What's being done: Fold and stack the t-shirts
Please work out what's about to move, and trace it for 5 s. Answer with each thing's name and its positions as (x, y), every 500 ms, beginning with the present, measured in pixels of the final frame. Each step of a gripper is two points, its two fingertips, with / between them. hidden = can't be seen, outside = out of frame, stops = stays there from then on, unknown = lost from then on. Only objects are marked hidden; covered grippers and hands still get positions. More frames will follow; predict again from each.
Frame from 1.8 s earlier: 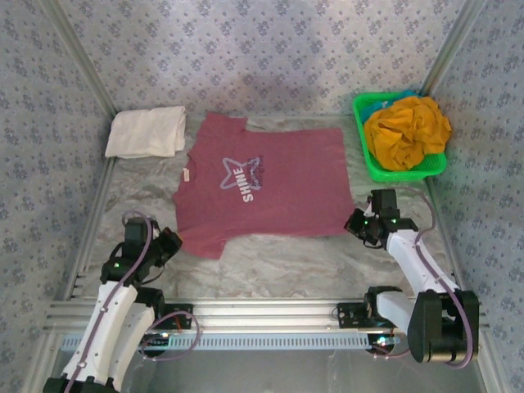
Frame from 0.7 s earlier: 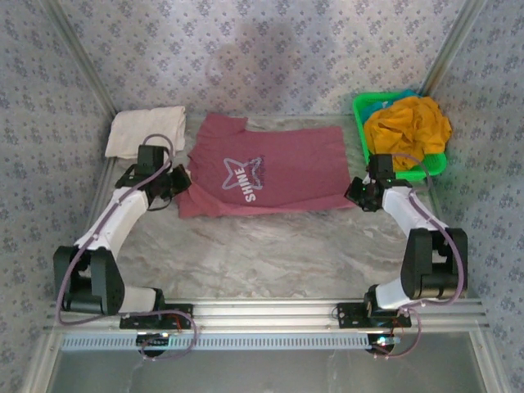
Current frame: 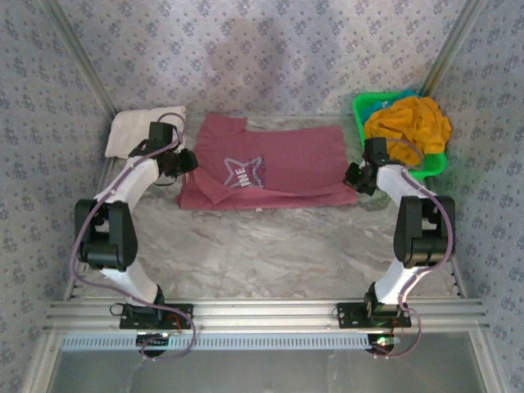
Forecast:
robot's left gripper: (188, 163)/(194, 161) (196, 171)/(206, 167) (210, 200)/(222, 196) (217, 197)/(219, 196) (221, 180)/(223, 179) (218, 171)/(227, 169) (202, 182)/(212, 179) (212, 176)/(221, 173) (229, 155)/(238, 153) (220, 167)/(230, 164) (225, 169)/(226, 168)
robot's right gripper: (348, 181)/(352, 183) (333, 164)/(342, 167) (322, 178)/(331, 180) stops

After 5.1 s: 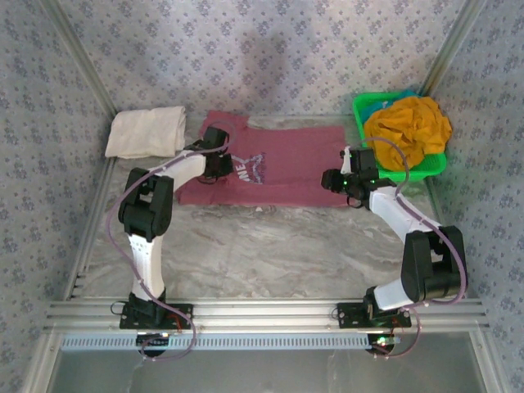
maroon t-shirt: (264, 164) (264, 164) (264, 164) (264, 164) (266, 164) (272, 168) (272, 168) (265, 170) (264, 183) (266, 186) (265, 188)
robot's left gripper: (226, 167)/(226, 167) (237, 153)/(245, 155) (194, 169)/(206, 167) (190, 201)/(196, 199) (183, 206)/(188, 204) (182, 201)/(186, 200) (200, 194)/(201, 194) (187, 196)/(187, 196) (182, 225)/(183, 225) (193, 200)/(195, 199) (203, 197)/(204, 196)
robot's right gripper: (326, 178)/(335, 180) (325, 178)/(336, 180) (326, 183)/(335, 184) (325, 199)/(327, 200) (332, 202)/(335, 203) (339, 209)/(341, 210) (334, 201)/(337, 202) (337, 205)/(340, 206) (341, 220)/(345, 221) (331, 209)/(335, 211) (322, 204)/(326, 205)

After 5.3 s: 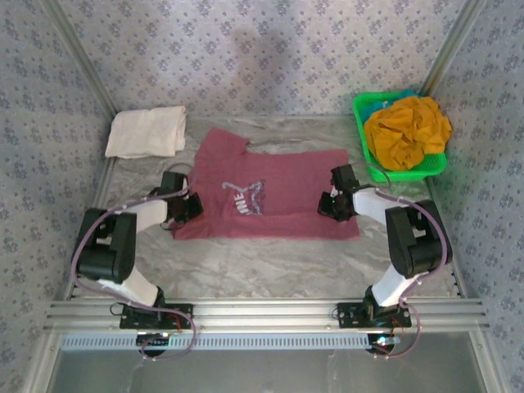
maroon t-shirt: (264, 192) (261, 210) stops
robot's left gripper: (200, 208)/(201, 207) (191, 222)/(194, 221) (189, 131)/(201, 127) (195, 141)/(208, 139) (200, 146)/(208, 145) (206, 143)/(206, 143) (205, 134)/(205, 134) (215, 153)/(215, 153) (214, 170)/(214, 170) stops
robot's right gripper: (322, 211)/(326, 212) (322, 223)/(328, 225) (317, 156)/(327, 160) (325, 171)/(335, 174) (327, 168)/(338, 172) (328, 161)/(339, 164) (334, 151)/(345, 154) (335, 155)/(346, 158) (335, 157)/(342, 158) (335, 159)/(342, 160) (338, 157)/(338, 157)

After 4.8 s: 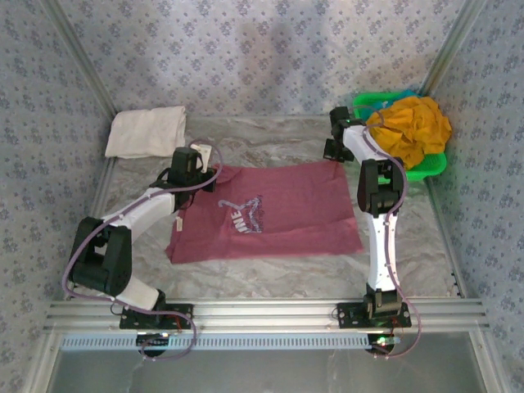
maroon t-shirt: (263, 212) (264, 210) (264, 210) (265, 213) (266, 217) (267, 220) stops
robot's left gripper: (213, 169)/(213, 169) (204, 165)/(204, 165) (196, 162)/(196, 162) (188, 174)/(188, 174) (182, 177)/(182, 177) (181, 190)/(181, 190) (180, 199)/(183, 199) (184, 201)/(197, 201) (221, 189)/(234, 192) (226, 199)/(227, 199) (226, 195)/(226, 195)
robot's right gripper: (338, 158)/(338, 158) (341, 148)/(341, 148) (345, 154)/(345, 154) (349, 156)/(350, 156) (352, 160)/(352, 160) (353, 174)/(353, 174) (353, 181)/(356, 182) (353, 188)/(358, 190) (332, 187)/(339, 188) (331, 190)/(338, 191) (331, 191)/(338, 192)

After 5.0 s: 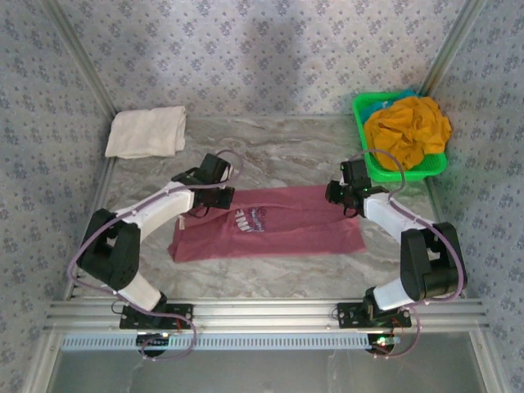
robot's left gripper: (226, 196)/(226, 196) (228, 223)/(232, 224) (206, 199)/(221, 201) (221, 207)/(232, 208) (231, 211)/(231, 211) (230, 233)/(232, 233) (210, 209)/(213, 209) (214, 241)/(215, 241) (211, 206)/(211, 206) (196, 202)/(196, 202) (196, 197)/(196, 197)

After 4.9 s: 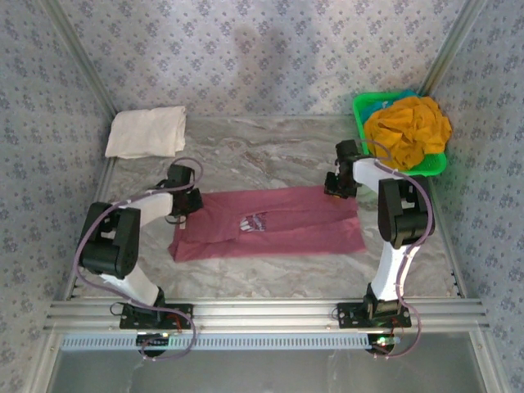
maroon t-shirt: (268, 222) (265, 219) (262, 223) (262, 223) (272, 215) (282, 206) (282, 206) (282, 203) (279, 189) (277, 188) (271, 188)
robot's left gripper: (194, 202)/(194, 202) (204, 174)/(204, 174) (194, 173)/(194, 173) (197, 196)/(197, 196) (215, 176)/(215, 176) (234, 136)/(234, 136) (234, 161)/(234, 161) (238, 170)/(238, 170) (246, 145)/(246, 145) (220, 146)/(220, 146) (219, 209)/(219, 209)
robot's right gripper: (330, 192)/(336, 194) (332, 213)/(339, 215) (326, 206)/(335, 208) (305, 184)/(315, 185) (321, 188)/(331, 190) (324, 191)/(334, 192) (313, 187)/(322, 188) (311, 187)/(321, 188) (309, 190)/(319, 191) (314, 195)/(314, 195) (312, 228)/(312, 228)

